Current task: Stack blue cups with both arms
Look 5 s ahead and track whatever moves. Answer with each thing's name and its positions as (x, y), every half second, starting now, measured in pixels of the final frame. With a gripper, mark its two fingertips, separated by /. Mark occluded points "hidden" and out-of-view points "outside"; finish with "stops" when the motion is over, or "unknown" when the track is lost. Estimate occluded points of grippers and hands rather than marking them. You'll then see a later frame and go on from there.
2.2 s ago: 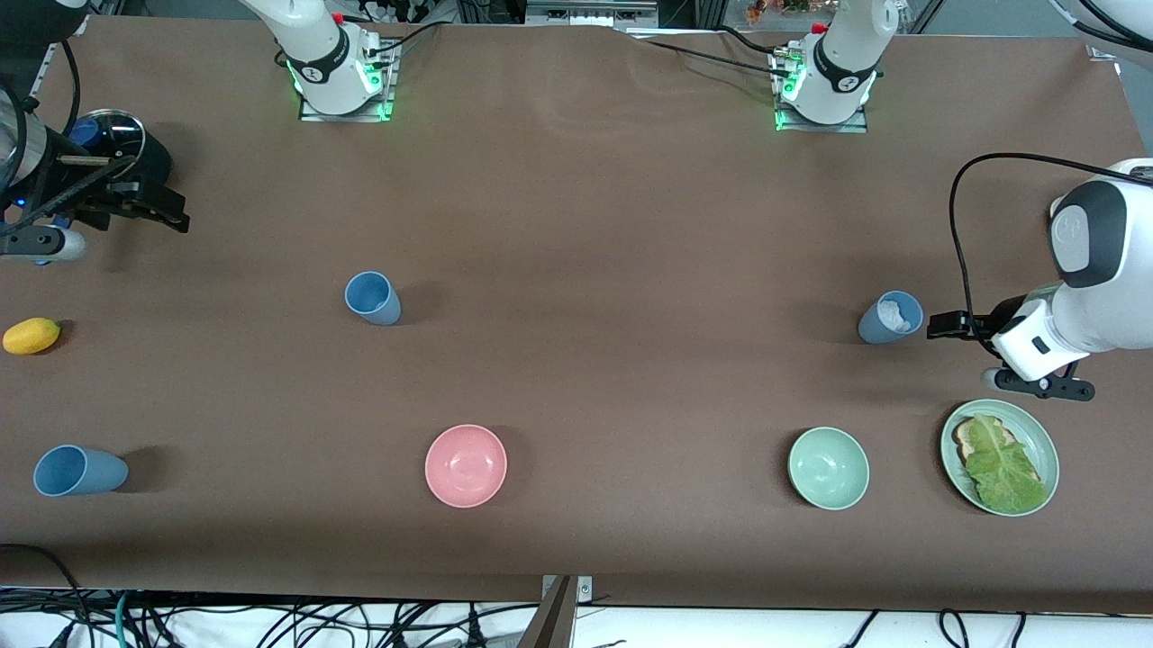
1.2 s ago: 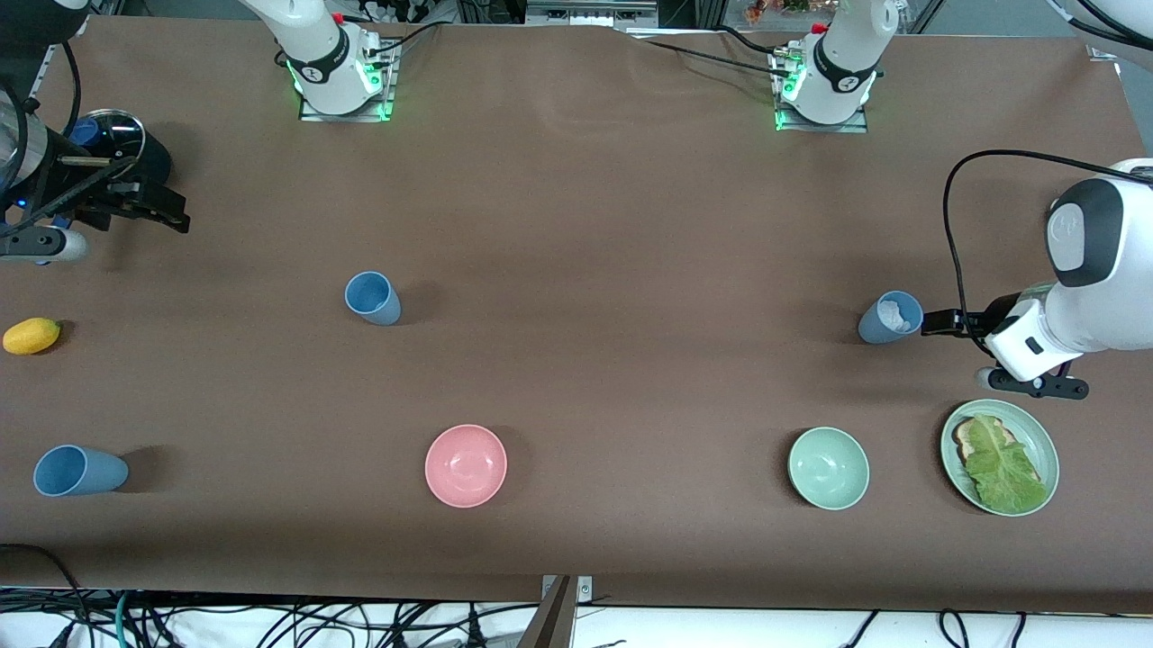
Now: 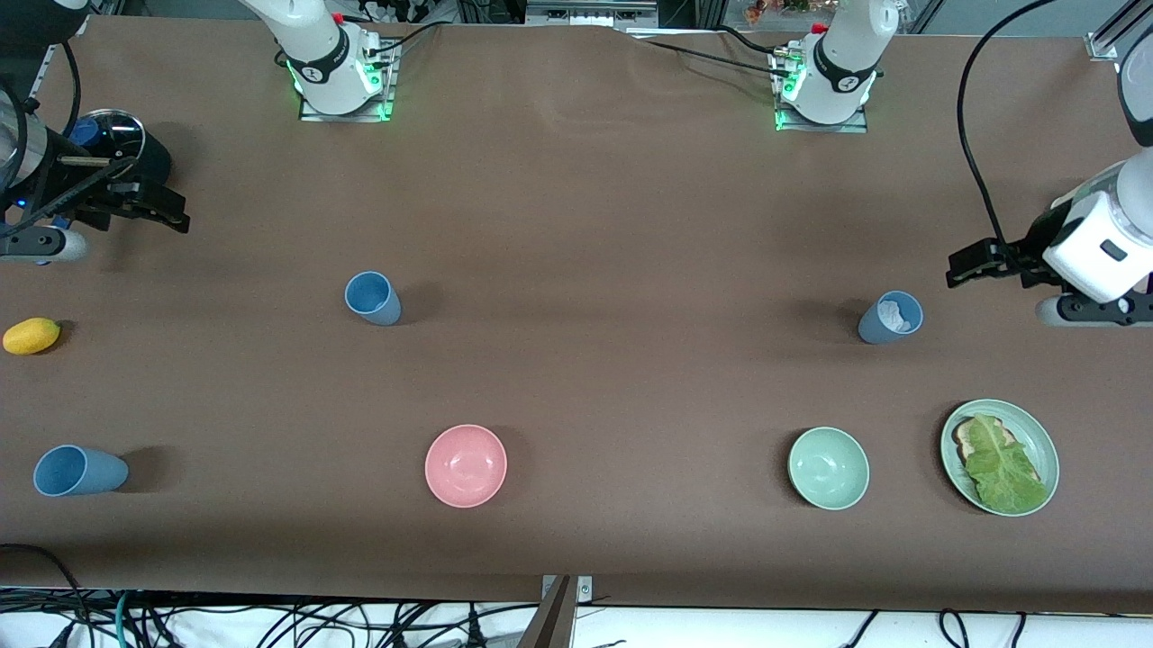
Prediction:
robot's left gripper: (951, 280)/(1020, 280) (959, 268)/(1028, 271) (964, 268)/(1033, 270) (964, 268)/(1033, 270) (966, 268)/(1035, 270) (966, 269)/(1035, 270) (967, 269)/(1036, 270) (965, 280)/(1029, 279) (934, 318)/(990, 315) (922, 316)/(973, 313) (911, 311)/(960, 308)

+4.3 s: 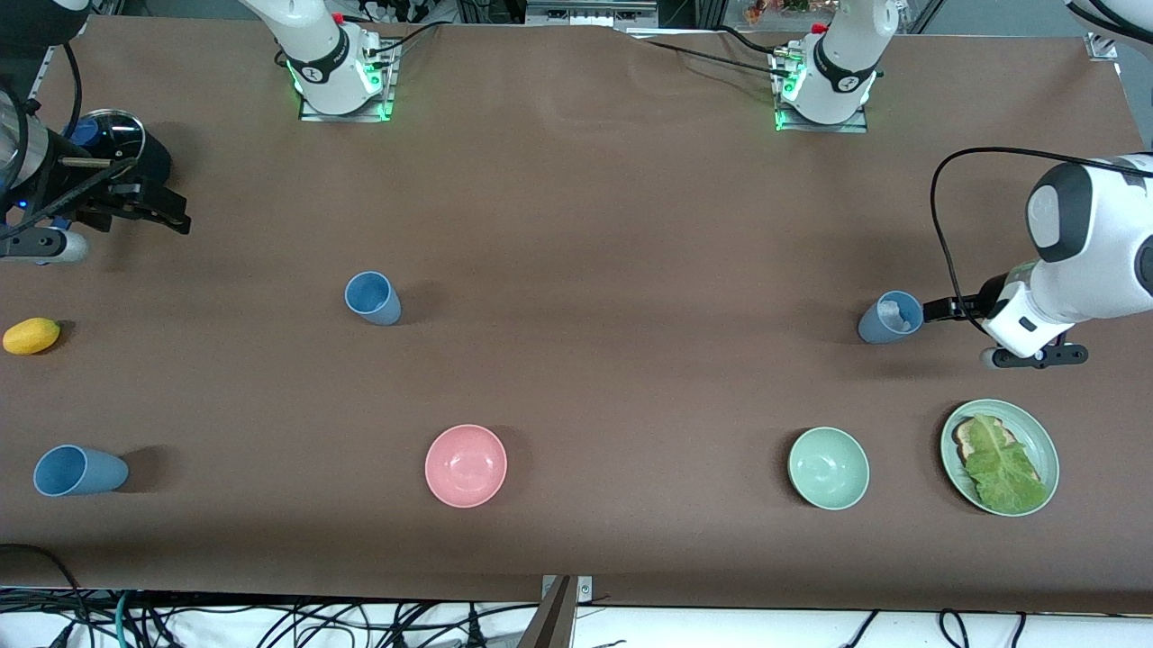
blue cup with white paper inside: (890, 317) (890, 317) (890, 317) (890, 317) (891, 321) (883, 329) (755, 322) (625, 312) (613, 314) (603, 317) (603, 317)
robot's left gripper: (927, 316)/(981, 313) (916, 313)/(966, 310) (906, 309)/(955, 306) (905, 312)/(936, 310) (913, 318)/(913, 318) (911, 327)/(912, 327) (774, 313)/(774, 313) (641, 301)/(641, 300) (618, 307)/(621, 306) (628, 326)/(663, 311) (755, 350)/(804, 335)
robot's right gripper: (113, 226)/(185, 228) (122, 230)/(192, 232) (124, 236)/(194, 238) (126, 236)/(196, 238) (140, 250)/(207, 253) (164, 261)/(229, 262) (171, 269)/(237, 266) (222, 284)/(281, 277) (286, 299)/(339, 292) (315, 295)/(363, 290) (333, 292)/(362, 290)

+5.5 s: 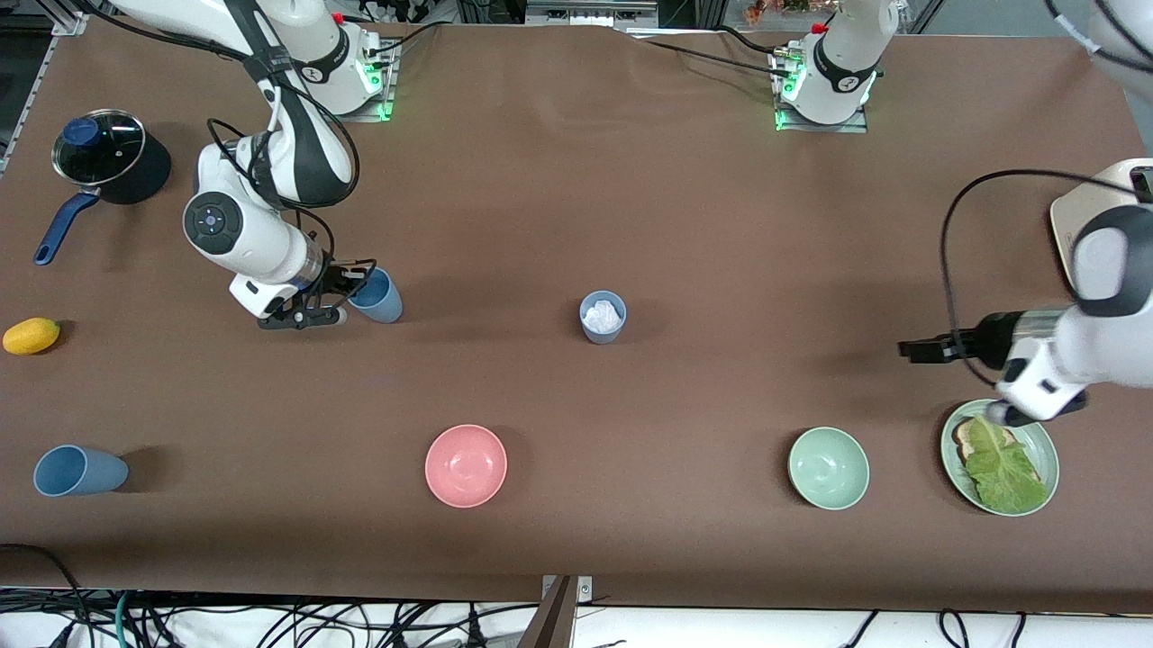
empty blue cup: (373, 295) (435, 293) (510, 292) (587, 294) (603, 297) stops
robot's left gripper: (904, 346)/(953, 335) (973, 324)/(1035, 317) (984, 277)/(1053, 279) (982, 278)/(1051, 280) stops
robot's right gripper: (348, 293)/(350, 293) (348, 294)/(351, 294) (488, 279)/(490, 279) (575, 280)/(578, 280) (579, 282)/(581, 283) (579, 285)/(581, 285) (572, 284)/(586, 289) (473, 311)/(525, 329) (292, 297)/(355, 313) (153, 264)/(217, 275) (111, 232)/(176, 240)

